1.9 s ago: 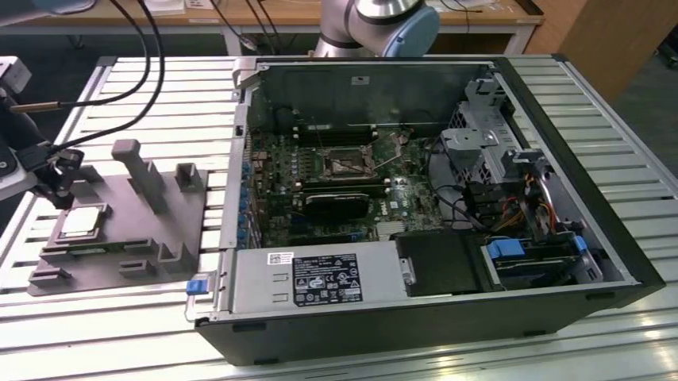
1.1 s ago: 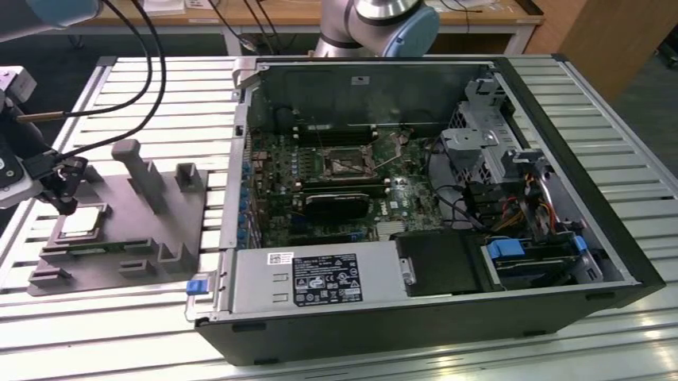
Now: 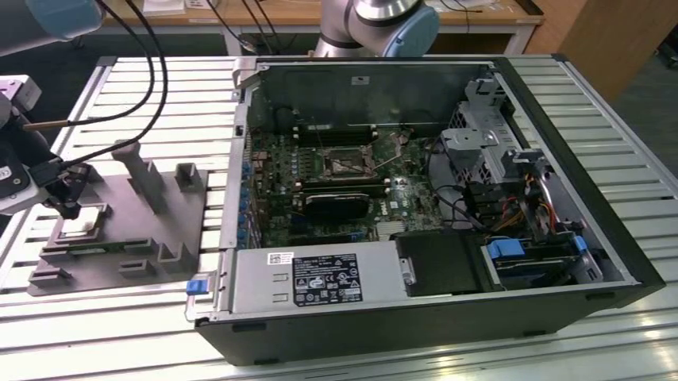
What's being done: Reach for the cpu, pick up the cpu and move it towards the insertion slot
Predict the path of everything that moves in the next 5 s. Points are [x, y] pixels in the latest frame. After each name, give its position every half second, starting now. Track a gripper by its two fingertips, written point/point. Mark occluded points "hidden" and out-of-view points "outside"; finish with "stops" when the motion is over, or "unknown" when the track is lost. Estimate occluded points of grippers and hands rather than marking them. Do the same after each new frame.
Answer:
gripper: [82, 213]/[81, 213] [84, 215]/[84, 215] [84, 215]/[84, 215] [84, 218]/[84, 218] [85, 219]/[84, 219] [86, 219]/[83, 219] [94, 218]/[74, 220] [101, 216]/[66, 220] [105, 217]/[66, 221] [108, 220]/[69, 223] [109, 220]/[70, 224]

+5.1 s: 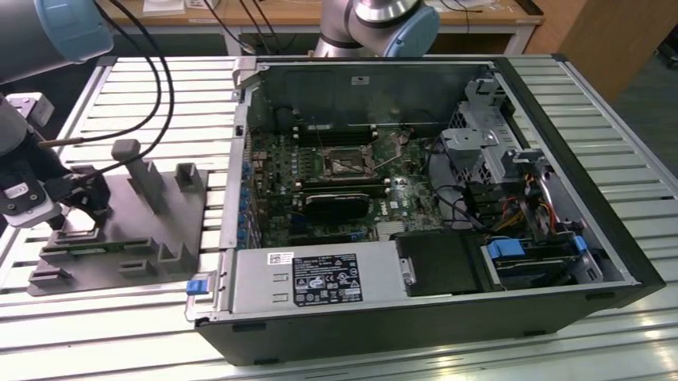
gripper: [109, 220]/[70, 224] [108, 210]/[70, 213] [101, 201]/[62, 205] [100, 200]/[61, 204] [100, 202]/[61, 206] [101, 205]/[62, 209] [102, 208]/[63, 211] [103, 209]/[64, 213] [103, 211]/[66, 213] stops

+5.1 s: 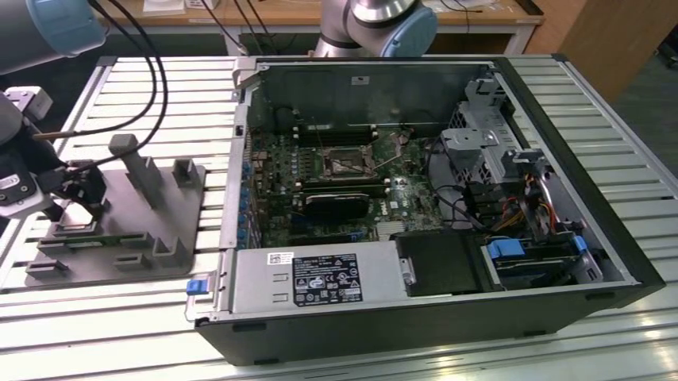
silver square CPU: [78, 215] [78, 215] [78, 215] [78, 215] [77, 214] [69, 207] [60, 199] [51, 189] [40, 179] [30, 168] [17, 155]
gripper: [106, 214]/[69, 216] [106, 214]/[69, 216] [106, 214]/[69, 216] [103, 215]/[74, 217] [102, 214]/[73, 216] [96, 207]/[65, 208] [89, 198]/[57, 200] [81, 189]/[48, 191] [71, 178]/[37, 180] [62, 167]/[26, 169] [51, 155]/[14, 157]

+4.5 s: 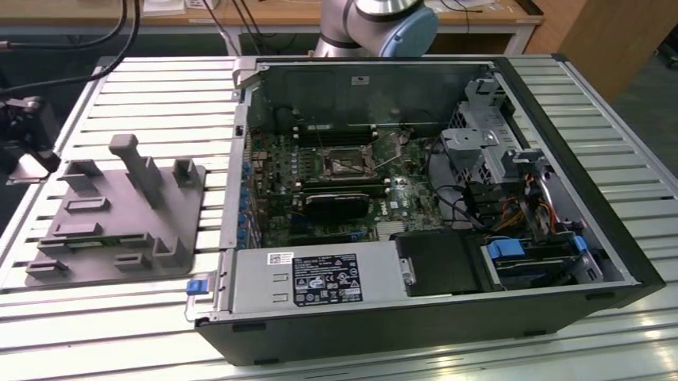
silver square CPU: [30, 168] [17, 155] [4, 143] hidden hidden hidden hidden [1, 109] [14, 108] [33, 106] [55, 105]
gripper: [62, 167]/[26, 169] [51, 155]/[14, 157] [40, 142]/[1, 144] [28, 128]/outside [14, 113]/outside [11, 108]/outside [14, 108]/outside [30, 108]/outside [50, 107]/[7, 109] [71, 106]/[29, 108] [92, 106]/[51, 107]

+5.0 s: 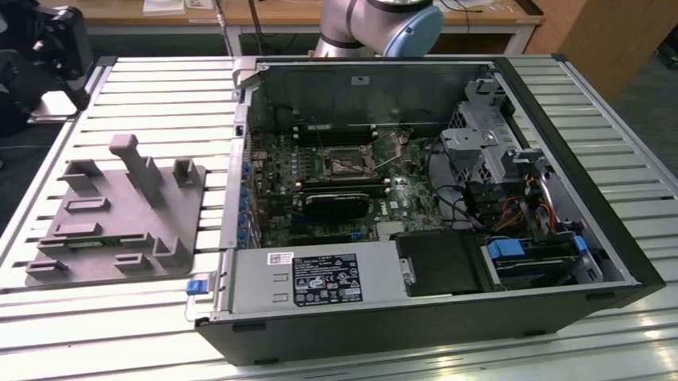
silver square CPU: [55, 105] [81, 104] [106, 104] [130, 103] [153, 102] [177, 101] [201, 101] [222, 100] [242, 99] [262, 99] [282, 99]
gripper: [92, 106]/[51, 107] [119, 105]/[78, 107] [140, 105]/[100, 106] [161, 104]/[121, 105] [181, 103]/[141, 105] [209, 103]/[170, 104] [229, 102]/[191, 103] [249, 102]/[211, 103] [268, 101]/[231, 102] [288, 101]/[250, 102] [306, 100]/[270, 101]

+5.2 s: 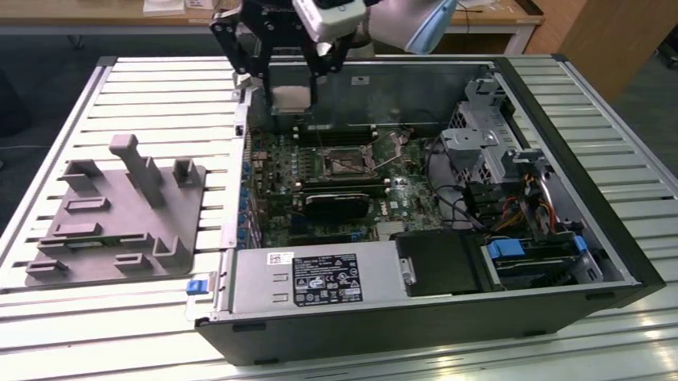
silver square CPU: [290, 98] [310, 98] [331, 97] [342, 94] [353, 91] [365, 88] [372, 84] [372, 81] [372, 77] stops
gripper: [314, 100]/[278, 101] [332, 100]/[296, 101] [351, 99]/[315, 100] [368, 98]/[333, 99] [380, 95]/[345, 96] [389, 92]/[356, 92] [391, 86]/[359, 86] [392, 81]/[360, 82] stops

